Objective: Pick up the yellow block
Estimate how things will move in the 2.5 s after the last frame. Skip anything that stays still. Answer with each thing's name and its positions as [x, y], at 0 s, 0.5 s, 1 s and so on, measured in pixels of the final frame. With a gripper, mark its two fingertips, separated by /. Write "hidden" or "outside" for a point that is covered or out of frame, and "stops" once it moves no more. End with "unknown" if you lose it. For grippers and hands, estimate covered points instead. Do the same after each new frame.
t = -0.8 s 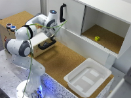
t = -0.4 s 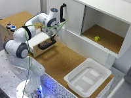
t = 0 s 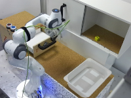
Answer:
gripper: [61, 37]/[57, 32] [66, 38]/[63, 33] [71, 39]/[68, 35] [82, 39]/[77, 34] [92, 38]/[87, 33] [97, 38]/[92, 34]

